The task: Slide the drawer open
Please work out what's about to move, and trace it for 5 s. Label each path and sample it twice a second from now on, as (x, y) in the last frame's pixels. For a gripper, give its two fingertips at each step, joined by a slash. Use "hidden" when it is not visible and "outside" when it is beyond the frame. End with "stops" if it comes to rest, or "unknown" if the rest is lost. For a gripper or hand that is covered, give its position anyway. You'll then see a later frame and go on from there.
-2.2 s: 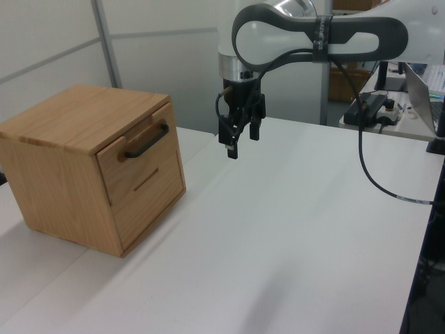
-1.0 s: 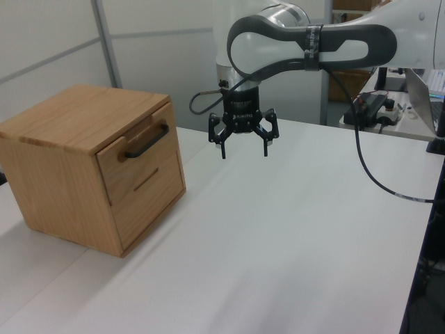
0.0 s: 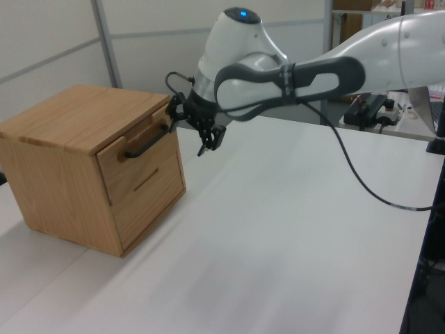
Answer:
wooden drawer with black handle: (109, 145) (109, 145) (109, 145) (109, 145) (109, 145) (112, 146) (124, 149) (136, 151) (150, 154) (160, 157) (170, 159)
gripper: (200, 154)/(174, 132) (174, 145)/(153, 118) (162, 152)/(147, 129) (152, 147)/(147, 139) (151, 146)/(147, 141) (156, 147)/(152, 142) (170, 151)/(166, 146) (178, 156)/(174, 150) (194, 164)/(189, 160) (207, 164)/(201, 159) (221, 164)/(215, 160)

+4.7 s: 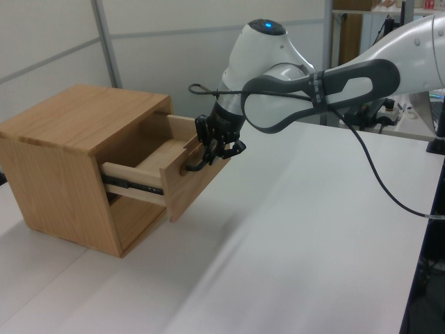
wooden drawer with black handle: (163, 157) (173, 159) (178, 160) stops
gripper: (211, 163)/(206, 159) (226, 163)/(220, 159) (242, 157)/(236, 154) (241, 146)/(236, 144) (262, 142)/(235, 136) (291, 139)/(252, 147) (291, 129)/(266, 147) (287, 130)/(268, 149) (280, 139)/(261, 155) stops

